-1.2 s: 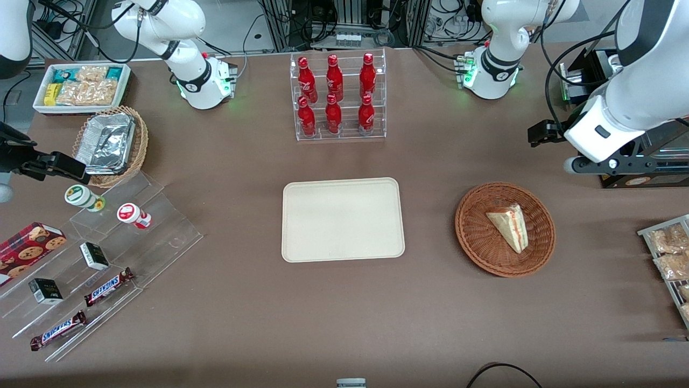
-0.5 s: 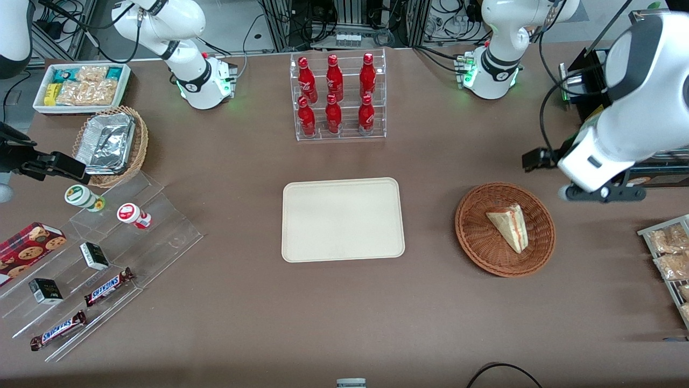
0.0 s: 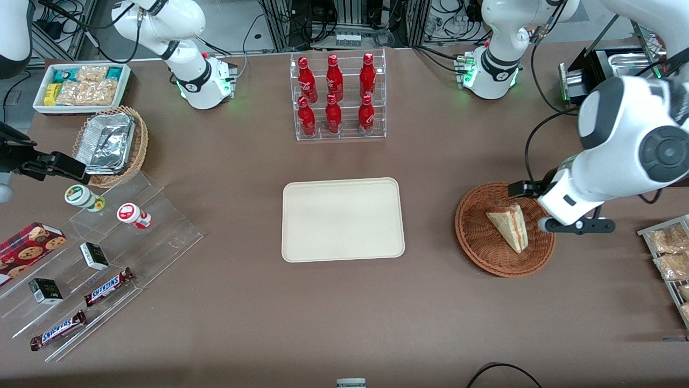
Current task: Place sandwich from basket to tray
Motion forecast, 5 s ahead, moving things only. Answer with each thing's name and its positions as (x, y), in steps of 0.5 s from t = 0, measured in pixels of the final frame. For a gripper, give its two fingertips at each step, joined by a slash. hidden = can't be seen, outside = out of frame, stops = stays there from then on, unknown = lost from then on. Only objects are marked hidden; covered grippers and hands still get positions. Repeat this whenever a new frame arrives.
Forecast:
triangular sandwich: (510, 226) (510, 226) (510, 226) (510, 226) (510, 226) (511, 226) (516, 224) (498, 222) (442, 221) (388, 219) (354, 217)
gripper: (514, 195)/(552, 195) (501, 209)/(535, 206) (507, 211)/(536, 200) (510, 218)/(533, 202) (504, 223)/(526, 206) (501, 225)/(518, 211) (513, 216)/(519, 212) (499, 211)/(504, 209) (439, 206)/(444, 206) (380, 201)/(385, 200) (350, 202)/(355, 201)

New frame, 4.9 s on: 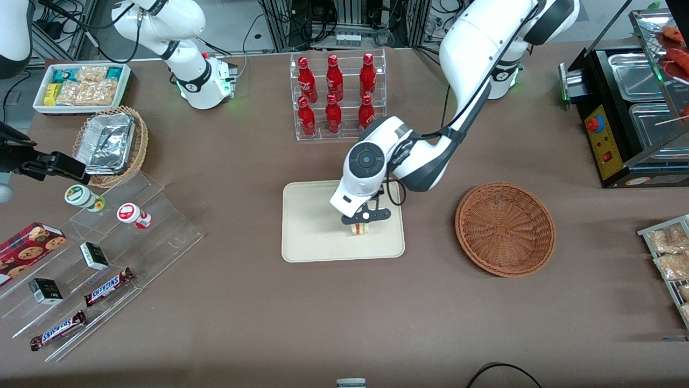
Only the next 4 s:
triangular sandwich: (358, 217) (343, 219) stops
gripper: (356, 200)/(361, 199) (340, 205)/(344, 204) (339, 206)/(344, 205) (329, 212)/(348, 207) (325, 202)/(356, 195) (363, 203)/(398, 199) (421, 206)/(458, 209) (481, 191)/(520, 198) (524, 160)/(568, 165)

